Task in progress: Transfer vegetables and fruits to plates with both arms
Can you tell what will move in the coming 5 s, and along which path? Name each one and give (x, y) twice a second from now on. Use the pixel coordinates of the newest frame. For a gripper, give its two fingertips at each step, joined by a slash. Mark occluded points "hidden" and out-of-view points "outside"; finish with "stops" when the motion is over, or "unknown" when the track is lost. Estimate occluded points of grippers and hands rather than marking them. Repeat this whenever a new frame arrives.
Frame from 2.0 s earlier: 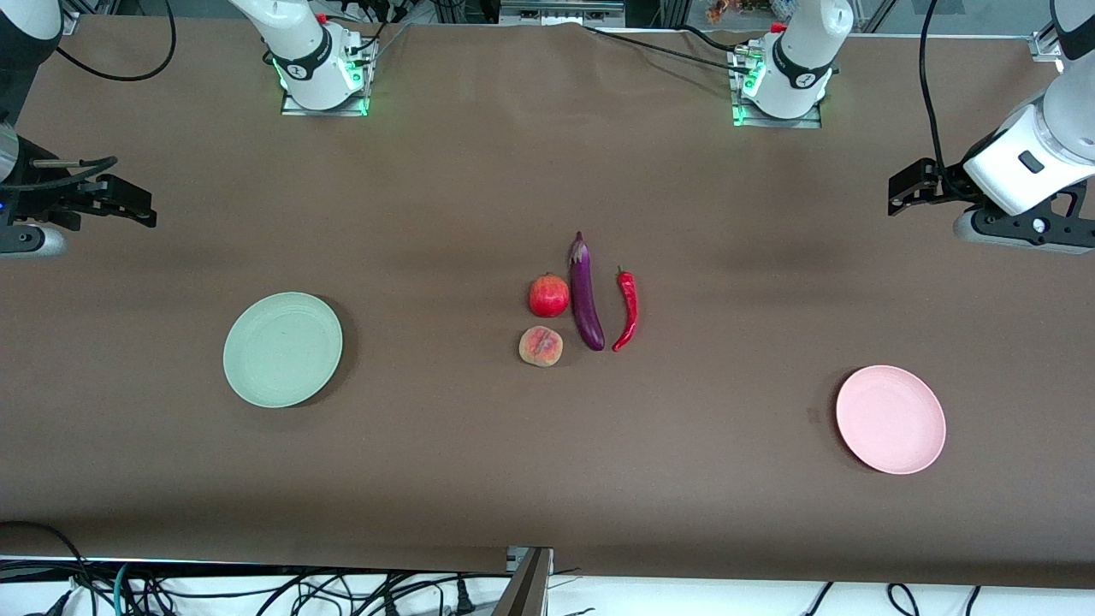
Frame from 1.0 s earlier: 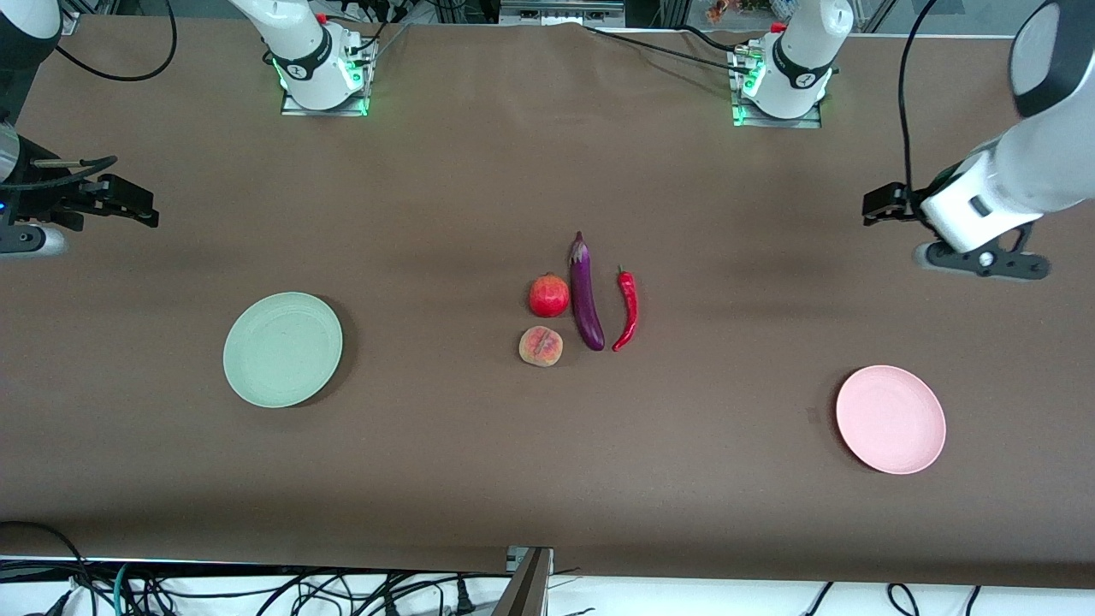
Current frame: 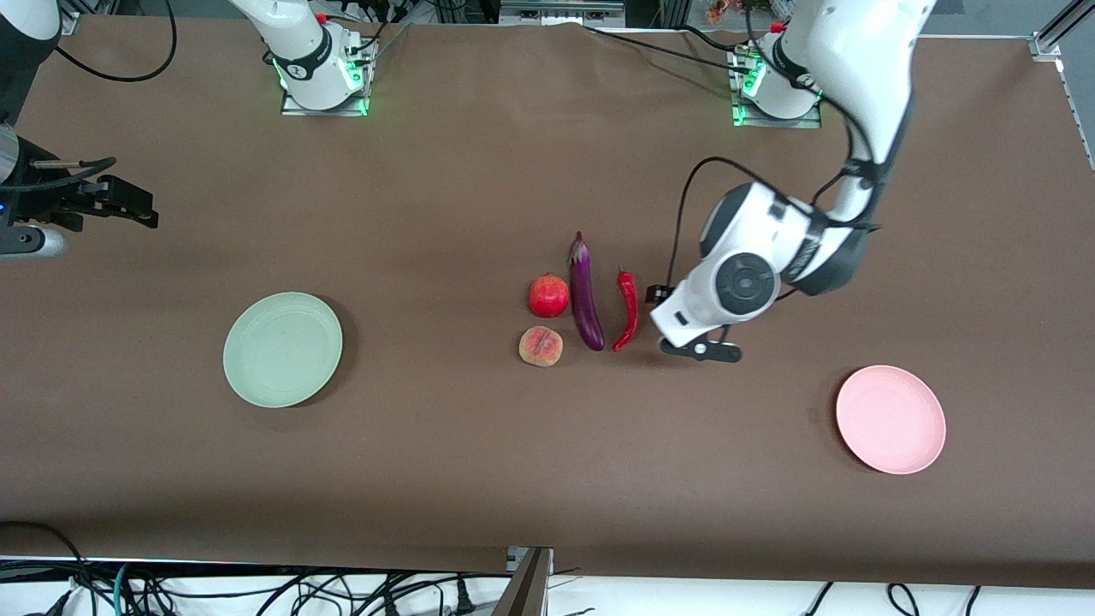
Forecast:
red chili pepper: (628, 310) hidden (628, 310) hidden (828, 358) (887, 431) (898, 439) (906, 440) stops
red pomegranate: (547, 296) (547, 296) (547, 296) (547, 296) (547, 296) (547, 296) (547, 296) (547, 296) (545, 297) (540, 299) (475, 310)
robot's left gripper: (661, 299)/(709, 306) (608, 305)/(651, 310) (619, 306)/(637, 308) (685, 321)/(693, 323) (825, 354)/(834, 357) (888, 426)/(898, 430) (893, 433)/(908, 440) (886, 427)/(935, 452) (875, 415)/(926, 443) (836, 382)/(887, 411) (741, 351)/(788, 372)
robot's right gripper: (85, 225)/(153, 222) (88, 227)/(155, 223) (106, 245)/(170, 242) (145, 265)/(206, 258) (302, 298)/(357, 301) (464, 304)/(511, 316) (517, 296)/(561, 307) (522, 292)/(564, 303) (524, 288)/(566, 298) (527, 290)/(563, 298) (455, 300)/(496, 309)

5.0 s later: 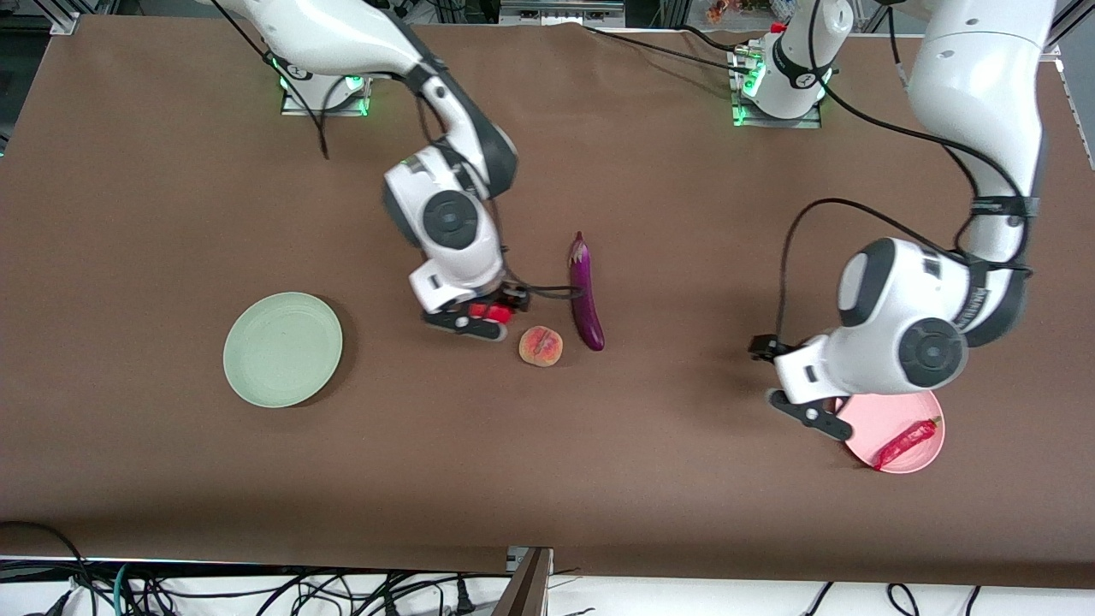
purple eggplant: (585, 294) (585, 294) (585, 294) (637, 300) (690, 305) (746, 328) (806, 363) (865, 399) (893, 416) stops
red pomegranate: (491, 306) (322, 345) (271, 359) hidden hidden hidden hidden (265, 361) (265, 361) hidden hidden
pinkish peach: (541, 346) (541, 346) (541, 346) (541, 346) (541, 346) (541, 346) (542, 347) (544, 347) (544, 347) (504, 350) (429, 356)
robot's left gripper: (754, 355)/(800, 377) (622, 317)/(670, 322) (565, 299)/(607, 301) (567, 299)/(590, 300) (628, 301)/(647, 301) (759, 328)/(780, 333) (863, 377)/(885, 387) (888, 418)/(908, 433) (877, 409)/(923, 443) (860, 390)/(913, 417) (868, 334)/(929, 352)
robot's right gripper: (469, 299)/(509, 309) (305, 337)/(347, 341) (252, 354)/(292, 356) (251, 356)/(290, 359) (254, 372)/(302, 373) (367, 358)/(415, 360) (496, 341)/(542, 345) (513, 348)/(556, 351) (521, 350)/(562, 352) (520, 356)/(556, 357) (432, 363)/(473, 365)

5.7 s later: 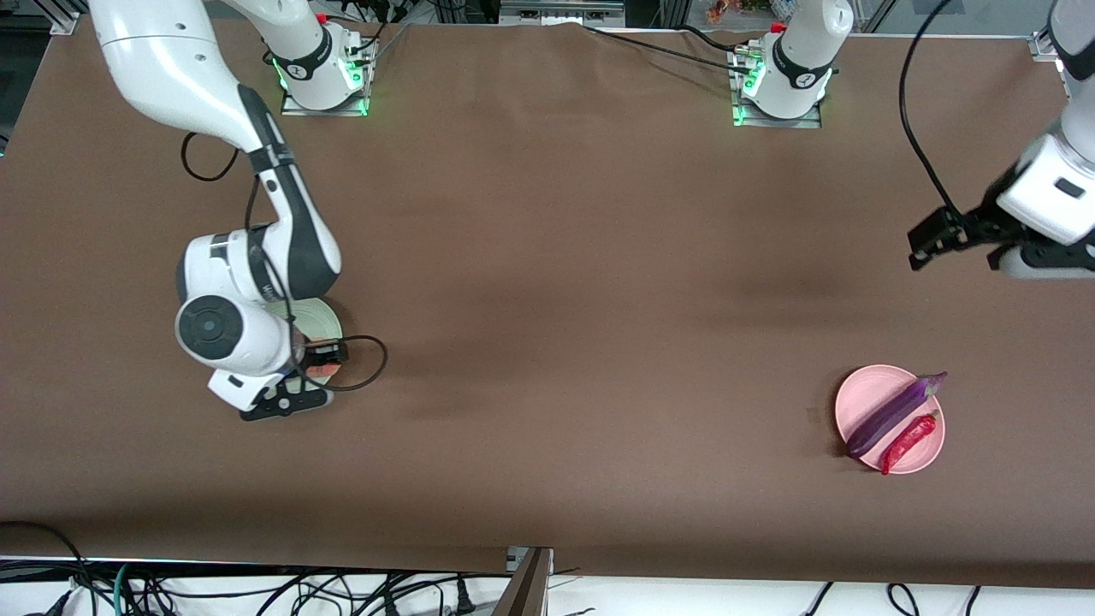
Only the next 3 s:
robot's left gripper: (911, 263)/(983, 262) (897, 235)/(967, 234) (890, 229)/(957, 227) stops
robot's right gripper: (291, 368)/(332, 360) (290, 364)/(329, 356) (281, 367)/(328, 359) (225, 349)/(280, 340) (163, 286)/(227, 276) (130, 224)/(200, 214) (102, 201)/(175, 192)

